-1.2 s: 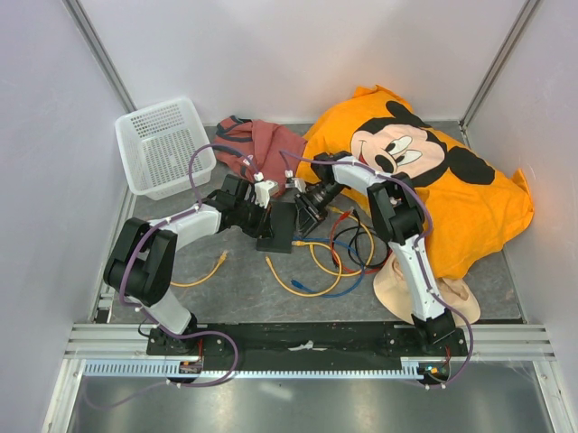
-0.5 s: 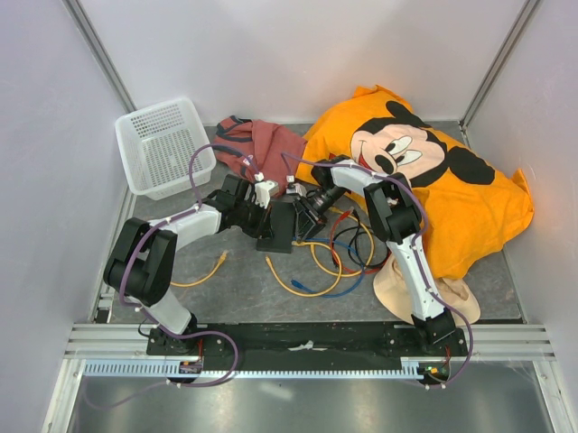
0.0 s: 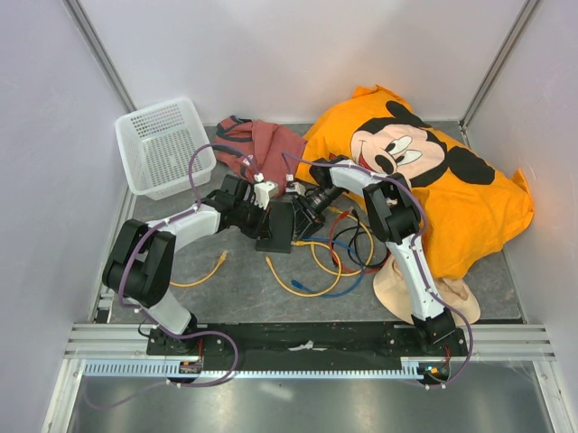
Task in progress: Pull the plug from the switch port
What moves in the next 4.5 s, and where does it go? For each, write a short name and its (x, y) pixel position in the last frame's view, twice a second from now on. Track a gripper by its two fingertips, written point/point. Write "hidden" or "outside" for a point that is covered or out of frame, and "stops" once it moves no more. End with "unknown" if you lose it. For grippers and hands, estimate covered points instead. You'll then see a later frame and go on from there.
blue ethernet cable: (331, 268) (330, 268) (331, 268) (336, 267) (344, 247) (350, 237) (348, 247) (349, 250) (355, 246) (356, 245)
yellow ethernet cable: (307, 270) (306, 270) (307, 270) (309, 270) (310, 268) (311, 261) (313, 261) (317, 260) (340, 256) (341, 255)
yellow ethernet cable: (344, 244) (343, 244) (344, 244) (348, 244) (348, 239) (348, 234) (348, 235) (350, 237) (364, 233) (365, 233)
red ethernet cable: (358, 244) (357, 243) (357, 243) (359, 243) (359, 236) (361, 231) (361, 233) (364, 235) (372, 230) (372, 229)
black ethernet cable: (360, 243) (360, 243) (361, 243) (362, 243) (361, 239) (362, 235) (363, 237) (368, 238) (374, 235) (375, 235)
robot's left gripper: (271, 236)/(271, 236) (271, 236)/(271, 236) (271, 236)/(271, 236) (271, 236)/(271, 236) (271, 236)/(271, 236) (272, 236)/(272, 236) (270, 235)/(270, 235) (251, 222)/(251, 222) (238, 218)/(240, 219) (226, 169)/(250, 179)
robot's right gripper: (294, 240)/(298, 241) (293, 239)/(297, 241) (295, 240)/(297, 240) (310, 237)/(311, 237) (320, 209)/(320, 209) (350, 206)/(356, 200) (319, 215)/(329, 203) (331, 250)/(335, 243) (344, 237)/(359, 223) (317, 155)/(342, 141)

